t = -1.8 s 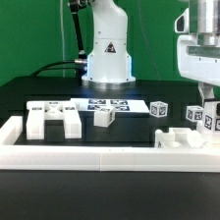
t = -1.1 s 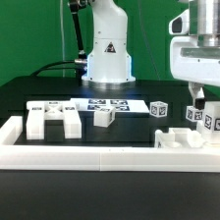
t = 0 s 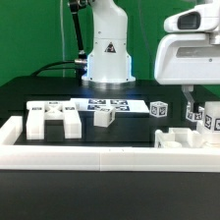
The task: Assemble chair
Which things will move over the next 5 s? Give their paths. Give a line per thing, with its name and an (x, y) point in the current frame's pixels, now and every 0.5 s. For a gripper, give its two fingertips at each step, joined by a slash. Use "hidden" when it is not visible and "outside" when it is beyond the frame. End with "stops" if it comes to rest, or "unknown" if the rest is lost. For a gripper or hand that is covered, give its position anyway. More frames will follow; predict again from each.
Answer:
gripper: (198, 112)/outside (203, 112)/outside (208, 112)/outside (206, 112)/outside (209, 112)/outside (209, 111)/outside (204, 109)/outside (199, 111)/outside (197, 113)/outside (203, 113)/outside (207, 113)/outside

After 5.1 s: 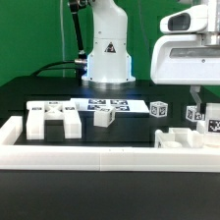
gripper: (207, 113)/outside (206, 113)/outside (208, 112)/outside (201, 111)/outside (197, 112)/outside (199, 114)/outside (201, 115)/outside (208, 115)/outside (207, 114)/outside (208, 114)/outside (212, 113)/outside

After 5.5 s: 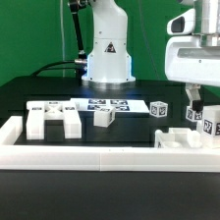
gripper: (200, 111)/outside (196, 113)/outside (197, 114)/outside (202, 115)/outside (207, 115)/outside (207, 114)/outside (210, 113)/outside (210, 113)/outside (200, 112)/outside (197, 114)/outside (196, 115)/outside

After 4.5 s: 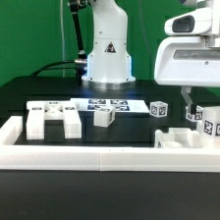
gripper: (197, 114)/outside (196, 115)/outside (204, 116)/outside (206, 115)/outside (207, 115)/outside (209, 114)/outside (203, 113)/outside (201, 113)/outside (202, 115)/outside (200, 116)/outside (209, 115)/outside

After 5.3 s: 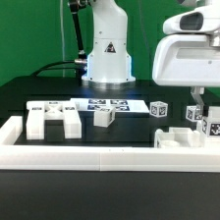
white chair leg with tags: (212, 129) (206, 129) (201, 129) (197, 129) stops
white chair seat: (187, 141) (183, 141) (178, 141) (176, 141) stops
gripper: (208, 115)/outside (197, 114)/(216, 116) (184, 112)/(216, 117) (167, 91)/(208, 95) (152, 88)/(192, 91) (115, 86)/(152, 88) (100, 90)/(133, 93) (95, 93)/(126, 96) (84, 97)/(114, 101) (80, 96)/(109, 100) (79, 96)/(108, 100)

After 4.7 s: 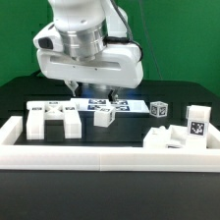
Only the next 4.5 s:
white chair leg with tags: (105, 115) (105, 115) (105, 115) (105, 115) (105, 115) (105, 115) (105, 115) (104, 115) (107, 108) (112, 95)
gripper: (80, 96)/(109, 100) (82, 98)/(112, 100) (84, 100)/(114, 101) (87, 103)/(117, 105) (87, 109)/(117, 110) (87, 112)/(117, 114) (89, 115)/(118, 117) (96, 116)/(112, 118) (98, 116)/(111, 117) (109, 89)/(123, 89)

